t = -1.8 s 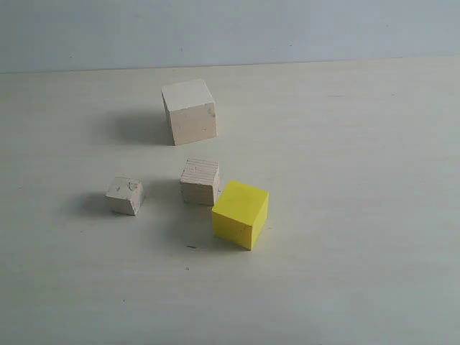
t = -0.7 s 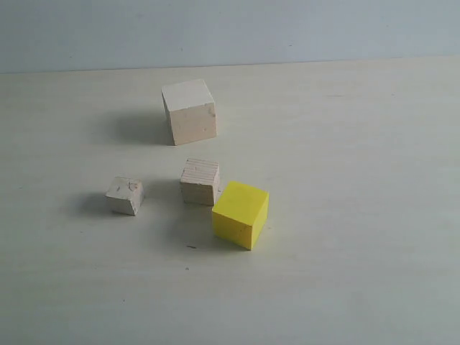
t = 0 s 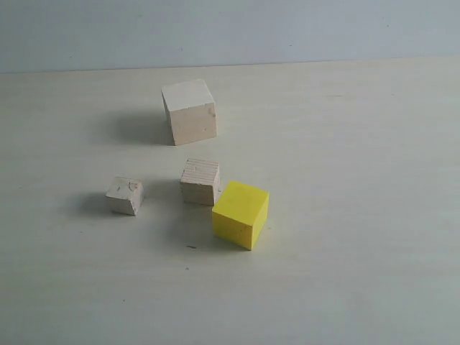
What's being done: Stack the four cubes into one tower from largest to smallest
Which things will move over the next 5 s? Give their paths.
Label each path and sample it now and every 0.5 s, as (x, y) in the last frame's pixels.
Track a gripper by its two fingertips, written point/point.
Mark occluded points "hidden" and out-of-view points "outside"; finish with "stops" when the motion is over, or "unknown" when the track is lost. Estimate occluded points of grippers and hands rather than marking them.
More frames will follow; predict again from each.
robot's right gripper: outside outside outside (372, 30)/(376, 31) (235, 160)/(254, 138) (242, 185)/(275, 146) (247, 215)/(274, 179) (242, 214)/(267, 177) (197, 201)/(214, 168) (191, 214)/(197, 205) (204, 255)/(211, 246)

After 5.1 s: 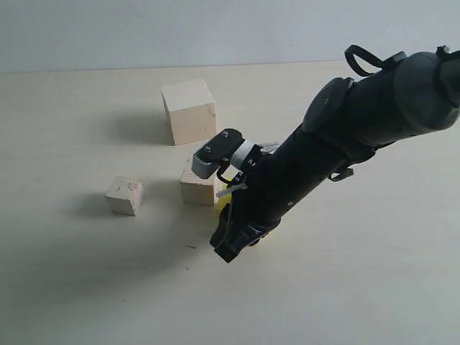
yellow cube: (242, 212) (257, 168) (302, 125) stops
robot's left gripper: outside outside outside outside (5, 119)/(6, 119) (76, 33)/(77, 34) (112, 35)/(113, 36) (143, 72)/(188, 92) (159, 114)/(205, 127) (209, 139)/(220, 141) (231, 171)/(232, 171)
robot's right gripper: (211, 251)/(218, 241) (232, 191)/(242, 184) (289, 136)/(301, 133) (286, 85)/(299, 83) (281, 66)/(294, 64) (280, 63)/(293, 59) (279, 67)/(292, 62) (291, 79)/(305, 75) stops

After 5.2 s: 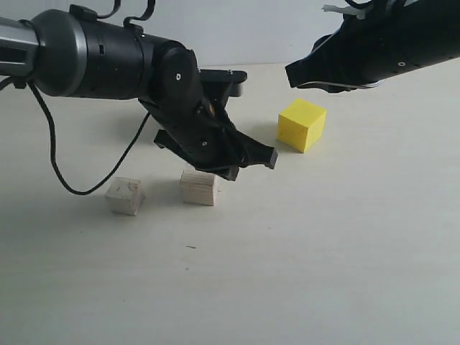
medium wooden cube: (200, 182) (185, 179) (140, 168) (131, 165) stops
large wooden cube: (189, 112) (189, 112) (189, 112) (189, 112) (189, 112) (189, 112) (188, 116) (194, 127) (202, 142) (211, 153) (219, 165)
robot's left gripper: (236, 178)/(237, 178) (212, 180)/(213, 180) (160, 179)/(161, 179) (145, 37)/(193, 35) (172, 37)/(175, 37) (176, 62)/(177, 62) (182, 83)/(182, 83) (195, 95)/(196, 95) (197, 115)/(197, 116) (212, 129)/(212, 129) (226, 157)/(227, 157)
robot's right gripper: (292, 82)/(305, 78) (292, 84)/(305, 81) (292, 84)/(305, 81) (292, 87)/(305, 83) (293, 103)/(305, 99) (293, 104)/(305, 99) (293, 104)/(306, 99) (293, 103)/(306, 99) (306, 74)/(319, 70) (337, 61)/(352, 58) (338, 80)/(343, 78)

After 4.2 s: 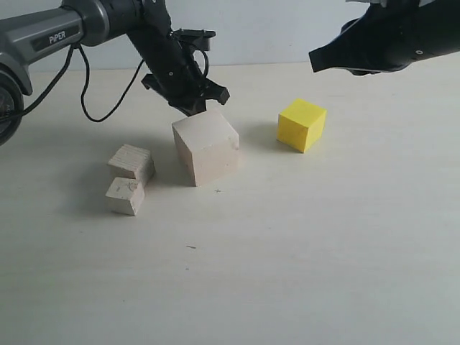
large wooden cube: (206, 147) (214, 158) (222, 169) (229, 178) (229, 178) (229, 180) (217, 187) (212, 186) stops
robot's left gripper: (204, 121)/(204, 121) (216, 133)/(216, 133) (229, 157)/(230, 157) (211, 128)/(211, 128) (142, 133)/(142, 133) (117, 142)/(117, 142) (114, 170)/(115, 170) (144, 204)/(145, 204) (149, 210)/(150, 210) (151, 200)/(152, 200) (149, 198)/(150, 198)
robot's right gripper: (327, 62)/(342, 58) (338, 62)/(352, 59) (332, 109)/(333, 109) (299, 141)/(299, 141) (282, 152)/(283, 152) (262, 170)/(262, 170) (242, 187)/(242, 187) (246, 170)/(246, 170) (248, 170)/(249, 170) (241, 171)/(242, 170) (225, 209)/(226, 209)

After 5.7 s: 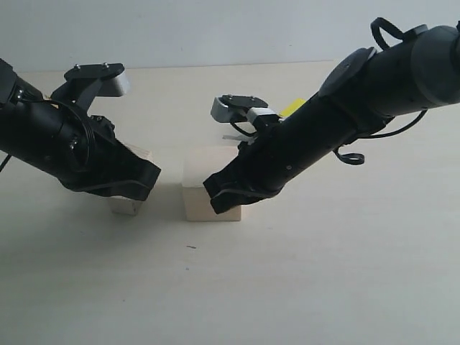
large wooden cube: (211, 185) (212, 176) (212, 176) (210, 175) stops
robot's left gripper: (149, 196)/(149, 196) (149, 195)/(149, 195) (149, 195)/(149, 195) (148, 196)/(148, 196) (148, 196)/(148, 196) (145, 203)/(146, 203) (130, 186)/(131, 186) (113, 188)/(113, 189) (98, 194)/(98, 194) (93, 199)/(93, 199) (93, 199)/(93, 199)
robot's right gripper: (212, 210)/(212, 210) (206, 196)/(206, 196) (199, 193)/(199, 193) (186, 194)/(186, 194) (182, 190)/(182, 190) (292, 58)/(292, 58) (311, 63)/(311, 62) (291, 103)/(318, 84) (292, 102)/(319, 78) (286, 101)/(312, 78) (286, 134)/(310, 113)

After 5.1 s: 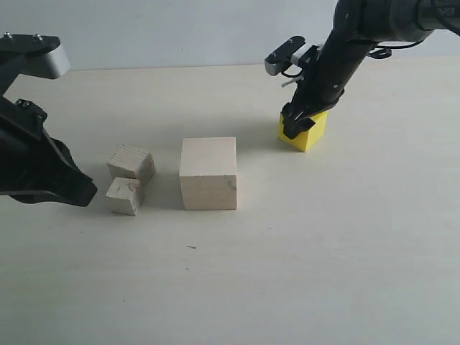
yellow cube: (303, 124) (306, 119) (281, 123) (249, 129) (216, 134) (213, 131) (209, 128) (210, 141) stops
robot's left gripper: (93, 199)/(93, 199) (92, 199)/(92, 199) (85, 203)/(86, 203) (68, 203)/(69, 203) (52, 193)/(53, 193) stops
robot's right gripper: (289, 138)/(311, 116) (292, 142)/(313, 124) (277, 96)/(293, 77) (215, 110)/(224, 83) (208, 163)/(213, 133) (204, 158)/(204, 124) (202, 157)/(202, 123) (207, 171)/(207, 139) (206, 171)/(206, 139) (198, 173)/(201, 136) (195, 177)/(201, 132)

